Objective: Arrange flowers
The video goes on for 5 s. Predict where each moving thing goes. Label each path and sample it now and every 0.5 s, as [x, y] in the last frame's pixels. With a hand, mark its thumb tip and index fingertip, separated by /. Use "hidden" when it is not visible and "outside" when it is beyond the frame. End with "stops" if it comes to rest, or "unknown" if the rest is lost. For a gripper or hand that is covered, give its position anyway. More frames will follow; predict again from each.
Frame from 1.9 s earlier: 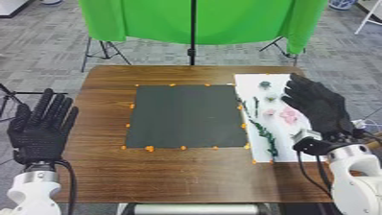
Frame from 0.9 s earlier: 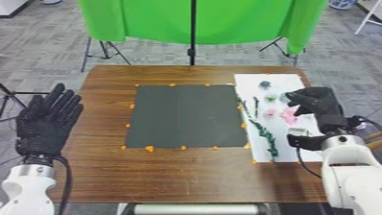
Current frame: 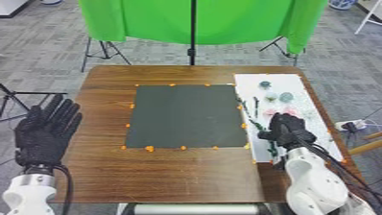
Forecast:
green leafy sprig: [267, 139] [266, 144] [265, 126] [233, 116] [185, 123] [163, 127] [160, 129] [157, 130] [155, 130] stops
left robot hand: [36, 107]/[59, 96] [29, 114]/[52, 102] [26, 118]/[49, 105] [16, 122]/[41, 109] [23, 117]/[48, 105] [28, 115]/[52, 103] [29, 116]/[53, 104] stops
right robot hand: [260, 136]/[276, 115] [261, 139]/[269, 119] [264, 125]/[271, 113] [230, 116]/[239, 109] [184, 121]/[188, 112] [163, 125]/[166, 114] [161, 126]/[165, 115] [159, 128]/[163, 116] [172, 119]/[179, 107] [195, 103]/[206, 92] [219, 88]/[233, 77]

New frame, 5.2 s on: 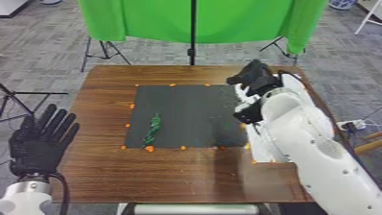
branched stem with green tufts: hidden hidden [313, 143] [313, 143] [312, 142] [302, 132] [263, 120] [216, 126] [195, 133] [187, 133] [181, 133]
left robot hand: [29, 118]/[52, 106] [31, 120]/[53, 107] [33, 122]/[54, 109] [35, 124]/[56, 112] [37, 126]/[58, 114] [38, 128]/[59, 116] [40, 126]/[61, 114] [47, 123]/[68, 111] [52, 121]/[73, 110] stops
right robot hand: [228, 81]/[244, 71] [271, 113]/[289, 101] [313, 146]/[333, 131] [319, 147]/[332, 136] [317, 146]/[326, 137] [307, 137]/[315, 130] [268, 126]/[275, 119] [221, 131]/[227, 122] [209, 129]/[216, 120] [214, 115]/[226, 107] [221, 105]/[237, 97]

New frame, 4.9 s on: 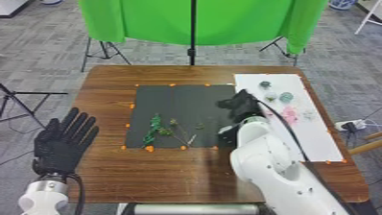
dark green forked stem: hidden [249, 111] [249, 111] [249, 112] [239, 124] [227, 131] [219, 131] [211, 131] stops
left robot hand: [54, 120]/[75, 109] [55, 121]/[76, 110] [57, 122]/[78, 111] [60, 123]/[81, 112] [61, 124]/[82, 113] [62, 124]/[83, 114] [63, 125]/[83, 114] [64, 125]/[84, 114] [64, 123]/[83, 112] stops
right robot hand: [218, 105]/[233, 97] [234, 107]/[253, 94] [242, 110]/[258, 95] [246, 110]/[255, 97] [244, 112]/[249, 103] [236, 117]/[239, 109] [228, 122]/[229, 113] [219, 128]/[218, 117] [241, 125]/[243, 111] [262, 122]/[269, 105] [266, 117]/[270, 103]

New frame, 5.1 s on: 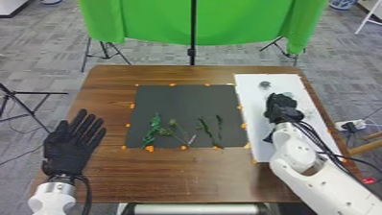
large pink flower: hidden [289, 115] [289, 115] [289, 115] hidden hidden hidden hidden [289, 115] [266, 107] [243, 98]
left robot hand: [63, 122]/[83, 111] [58, 125]/[79, 114] [55, 121]/[75, 110] [55, 118]/[75, 107] [55, 118]/[75, 107] [55, 119]/[75, 109] [54, 120]/[75, 110] [54, 122]/[75, 111] [53, 124]/[75, 113] [55, 124]/[77, 113] [57, 124]/[78, 114]
right robot hand: [266, 115]/[269, 103] [229, 103]/[229, 91] [152, 109]/[148, 93] [134, 118]/[129, 99] [166, 110]/[165, 92] [206, 99]/[209, 83] [245, 88]/[254, 73] [269, 101]/[278, 85] [293, 115]/[303, 98] [269, 107]/[277, 92] [246, 98]/[251, 86]

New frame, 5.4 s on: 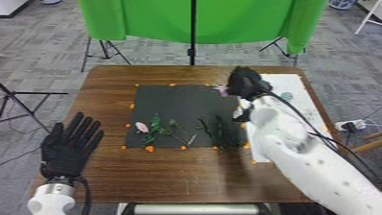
large pink flower: [224, 91] [174, 103] [158, 113] [162, 117] stops
white flower: [309, 115] [309, 115] [309, 115] [309, 115] [309, 115] [309, 115] [309, 116] [266, 104] [178, 106] [164, 125] [169, 124]
left robot hand: [58, 124]/[80, 114] [64, 122]/[85, 112] [66, 121]/[87, 111] [66, 120]/[88, 110] [63, 121]/[83, 111] [57, 125]/[78, 115] [57, 127]/[78, 117] [57, 128]/[78, 118] [67, 124]/[88, 115] [70, 119]/[91, 110] [69, 121]/[90, 112]
right robot hand: [227, 92]/[230, 82] [178, 103]/[176, 89] [159, 110]/[156, 93] [168, 107]/[166, 89] [221, 94]/[229, 78] [298, 111]/[306, 98] [305, 119]/[306, 110] [262, 99]/[263, 89] [175, 100]/[176, 88] [161, 121]/[156, 106] [166, 122]/[163, 106]

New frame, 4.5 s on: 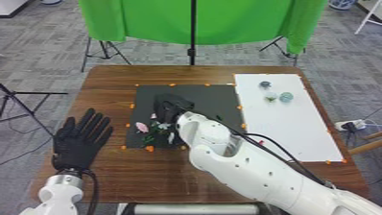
pale blue flower: [271, 97] [271, 97] [271, 97] [271, 97] [271, 97] [271, 97] hidden [189, 119] [189, 126] stops
left robot hand: [70, 119]/[91, 110] [69, 121]/[90, 112] [70, 121]/[90, 112] [64, 123]/[85, 113] [62, 125]/[83, 115] [63, 125]/[84, 114] [63, 124]/[84, 114] [67, 125]/[88, 116] [66, 126]/[87, 117] [65, 126]/[86, 117] [64, 125]/[84, 116]
right robot hand: [161, 121]/[156, 106] [166, 122]/[163, 106] [162, 124]/[160, 107] [223, 96]/[228, 83] [271, 96]/[274, 84] [259, 99]/[258, 88] [239, 99]/[238, 87] [190, 118]/[187, 106] [190, 124]/[184, 109] [206, 114]/[206, 98] [266, 93]/[272, 79]

